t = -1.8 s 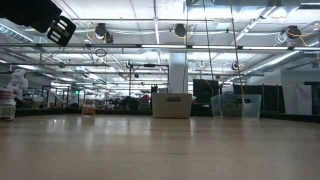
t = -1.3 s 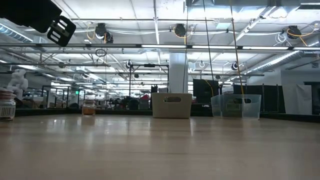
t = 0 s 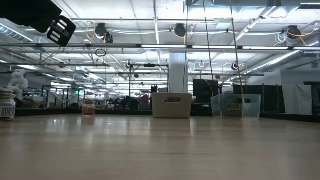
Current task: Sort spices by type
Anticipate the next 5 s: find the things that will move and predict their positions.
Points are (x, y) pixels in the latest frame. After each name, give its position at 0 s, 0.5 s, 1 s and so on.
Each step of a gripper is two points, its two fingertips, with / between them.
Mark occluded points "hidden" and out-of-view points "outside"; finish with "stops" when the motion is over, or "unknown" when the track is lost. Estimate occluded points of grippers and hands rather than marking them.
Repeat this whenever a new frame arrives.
glass saffron jar with cork lid: (5, 105) (5, 105) (5, 105) (5, 105) (5, 105) (5, 105) (5, 105) (6, 105) (17, 105) (39, 106) (59, 107)
robot's left gripper: (58, 12)/(57, 12) (40, 1)/(39, 1) outside outside outside outside outside outside outside (21, 109)/(21, 109) (44, 108)/(43, 108)
robot's right gripper: outside outside outside (124, 43)/(124, 43) (122, 69)/(122, 69) stops

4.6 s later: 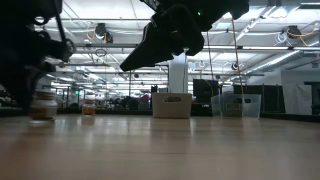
glass saffron jar with cork lid: (43, 107) (63, 107) (85, 108) (100, 108) (110, 109) stops
robot's left gripper: (27, 109)/(27, 109) (49, 107)/(49, 107) (73, 104)/(73, 104) (89, 108)/(89, 108) (90, 104)/(90, 104) (86, 76)/(86, 76) (83, 68)/(83, 68) stops
robot's right gripper: (122, 68)/(122, 68) (122, 68)/(122, 68) (122, 68)/(122, 68) (122, 68)/(122, 68) (122, 70)/(122, 70) (113, 63)/(118, 66) (99, 70)/(110, 78) (101, 94)/(113, 96) (102, 100)/(115, 101) (103, 103)/(113, 103) (103, 102)/(112, 103)

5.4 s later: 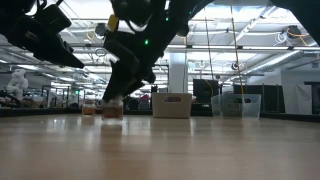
glass saffron jar with cork lid: (113, 105) (141, 39) (205, 7) hidden hidden hidden hidden hidden hidden hidden hidden
robot's left gripper: (83, 66)/(83, 66) (82, 66)/(82, 66) (83, 65)/(82, 65) (84, 62)/(84, 62) (85, 60)/(85, 60) stops
robot's right gripper: (106, 100)/(112, 101) (131, 36)/(135, 43) outside/(192, 0) outside outside outside outside outside outside outside outside

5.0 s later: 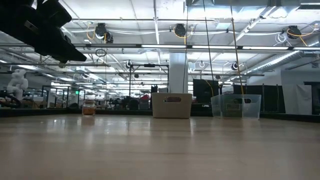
robot's left gripper: (85, 59)/(85, 59) (85, 59)/(85, 59) (85, 59)/(85, 59) (85, 59)/(85, 59) (83, 74)/(83, 74) (74, 84)/(74, 84) (68, 93)/(68, 93) (68, 93)/(68, 93) (67, 94)/(67, 94) stops
robot's right gripper: outside outside (266, 12)/(269, 36) (181, 10)/(186, 31) (134, 44)/(143, 56) (96, 68)/(107, 76) (85, 89)/(97, 93) (87, 87)/(98, 89) (83, 91)/(94, 92) (85, 92)/(94, 93) (87, 96)/(95, 94)

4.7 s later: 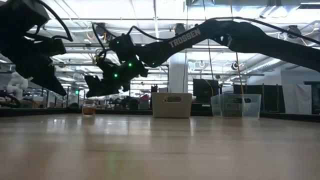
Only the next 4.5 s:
glass saffron jar with cork lid: (89, 107) (89, 107) (89, 107) (89, 107) (89, 107) (89, 107) (88, 107) (91, 107) (98, 108) (108, 108)
robot's right gripper: (87, 93)/(96, 93) (85, 96)/(93, 95) (85, 95)/(93, 95) (84, 90)/(91, 91) (89, 90)/(90, 90) (92, 93)/(92, 93) (91, 98)/(91, 98) (89, 100)/(89, 100) (99, 100)/(99, 100) (110, 102)/(110, 102)

